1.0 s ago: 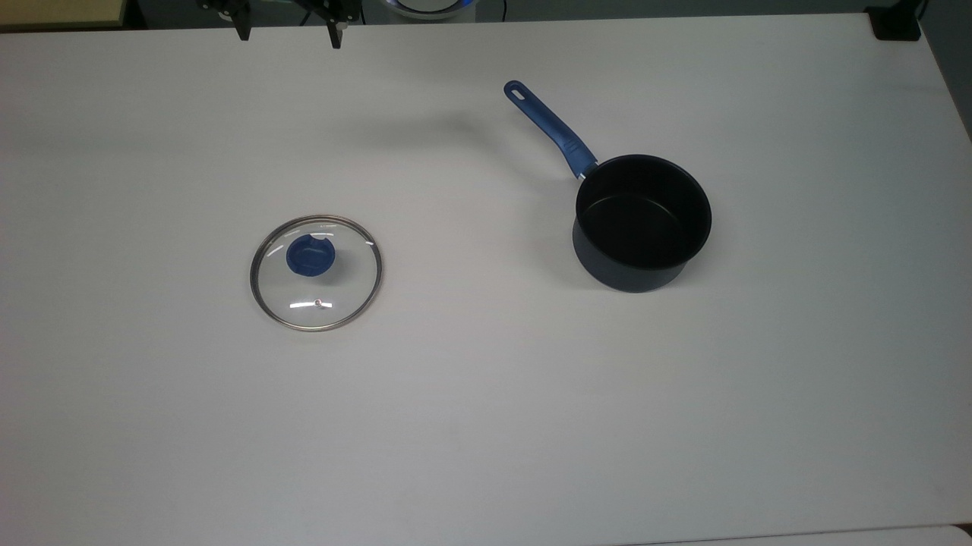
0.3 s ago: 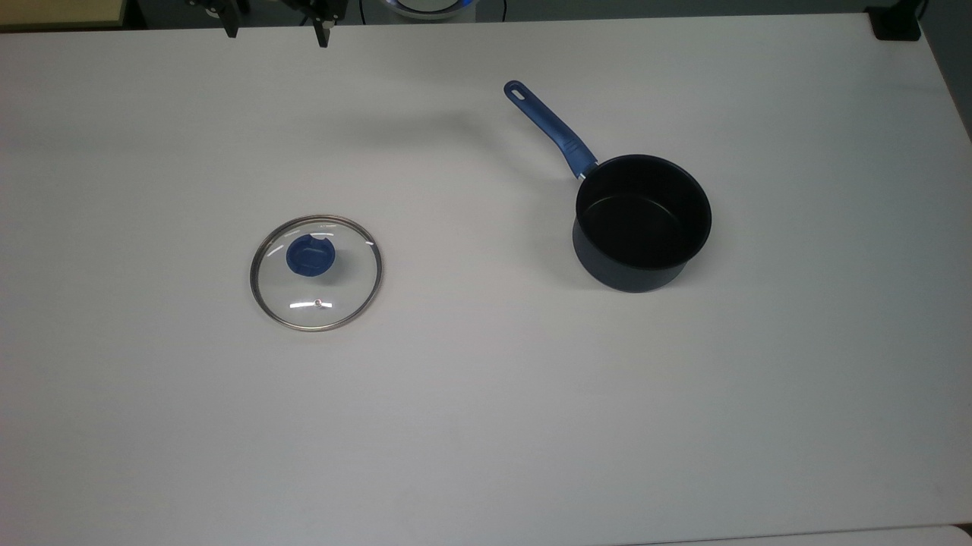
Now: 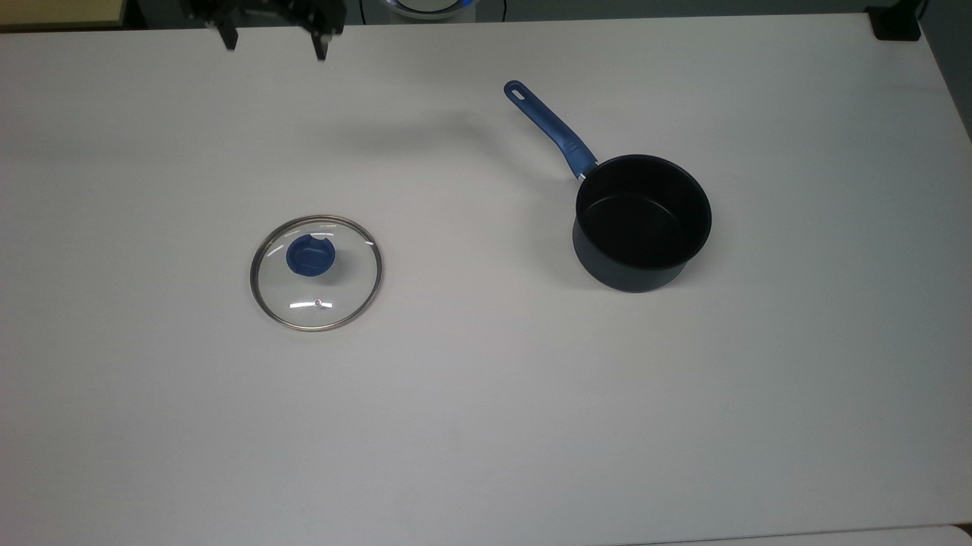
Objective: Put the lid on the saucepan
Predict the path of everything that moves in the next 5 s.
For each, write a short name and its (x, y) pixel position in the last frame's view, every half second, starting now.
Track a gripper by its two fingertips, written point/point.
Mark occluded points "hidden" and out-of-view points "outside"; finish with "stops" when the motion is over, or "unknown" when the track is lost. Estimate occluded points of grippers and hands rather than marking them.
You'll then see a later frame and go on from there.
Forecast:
glass lid with blue knob: (316, 271) (316, 271) (316, 271) (316, 271) (318, 271) (318, 271) (309, 266) (304, 260) (384, 244) (477, 230) (570, 214)
gripper: (236, 46)/(317, 56) (212, 141)/(288, 156) (234, 220)/(302, 239) (282, 247)/(348, 261) (290, 254)/(353, 267) (301, 259)/(340, 267) (289, 256)/(324, 264) (285, 250)/(321, 258) (362, 234)/(400, 239) (459, 220)/(497, 224) (558, 202)/(597, 205)

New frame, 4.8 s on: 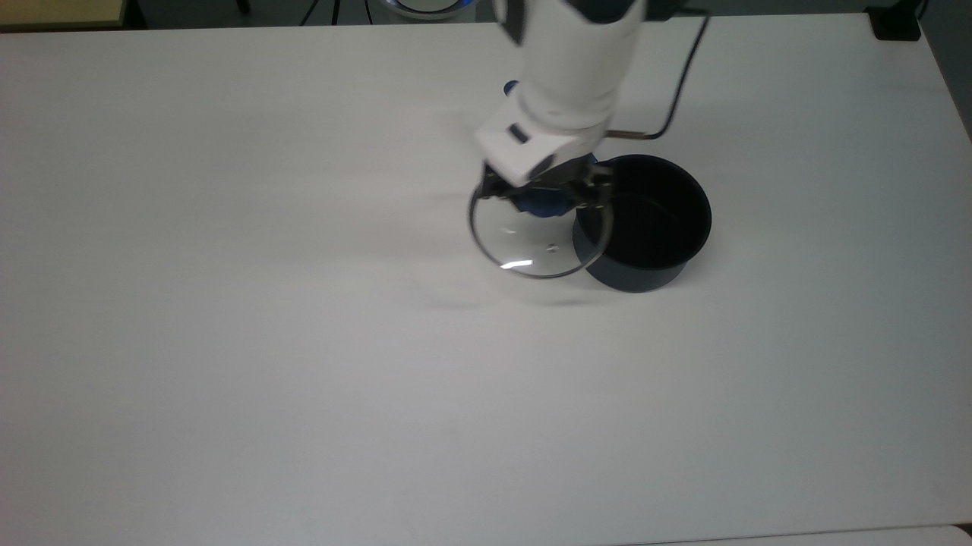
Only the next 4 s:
glass lid with blue knob: (541, 220) (610, 205) (644, 203) (647, 207) stops
gripper: (522, 210)/(561, 213) (600, 191)/(639, 193) (634, 195)/(670, 197) (637, 200)/(673, 202) (631, 204)/(670, 206) (623, 200)/(692, 203) (577, 135)/(657, 136) (381, 90)/(463, 91) (322, 75)/(405, 78)

